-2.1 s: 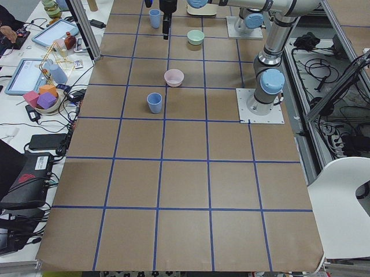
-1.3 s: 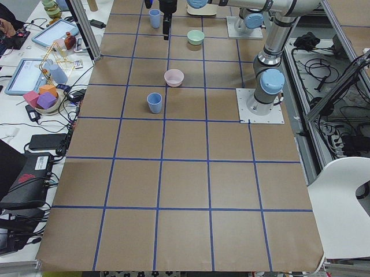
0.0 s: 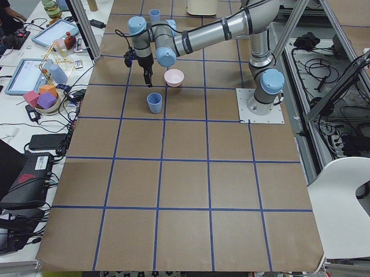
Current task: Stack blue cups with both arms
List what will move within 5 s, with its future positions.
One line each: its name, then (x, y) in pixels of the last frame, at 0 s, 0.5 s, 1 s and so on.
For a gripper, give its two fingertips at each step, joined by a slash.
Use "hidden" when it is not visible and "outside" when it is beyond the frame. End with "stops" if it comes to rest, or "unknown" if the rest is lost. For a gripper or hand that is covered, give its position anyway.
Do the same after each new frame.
blue cup: (154, 103) (154, 103) (153, 88) (151, 70) (150, 55) (158, 53) (165, 52) (173, 51) stops
robot's left gripper: (150, 89)/(151, 78) (153, 99)/(154, 89) (153, 94)/(153, 93) (144, 76)/(144, 75) (148, 49)/(148, 49) (170, 44)/(170, 43) (171, 46)/(171, 41) (168, 37)/(167, 27) (167, 33)/(168, 21) (174, 39)/(175, 28) (173, 40)/(174, 28)

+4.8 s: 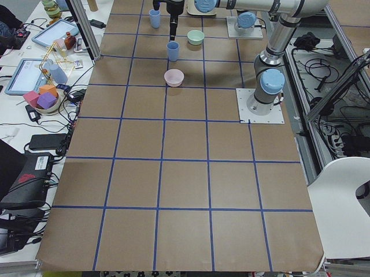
blue cup: (154, 18) (154, 18) (154, 18) (154, 17) (153, 13) (155, 13) (163, 22) (168, 29) (171, 35) (172, 39) (173, 45)
robot's right gripper: outside (154, 3)/outside (154, 10)/(157, 3) (156, 13)/(158, 9) (155, 9)/(155, 9) (155, 4)/(155, 3) (165, 14)/(165, 14) (173, 25)/(173, 25) (174, 27)/(174, 27) (175, 29)/(175, 29) (174, 31)/(175, 29)

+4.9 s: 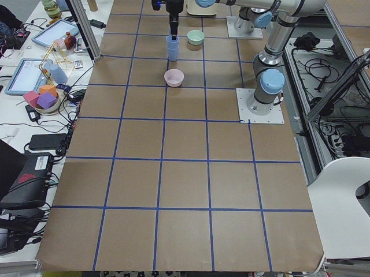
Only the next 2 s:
robot's right gripper: (175, 31)/(175, 29) (167, 25)/(168, 17) outside outside outside

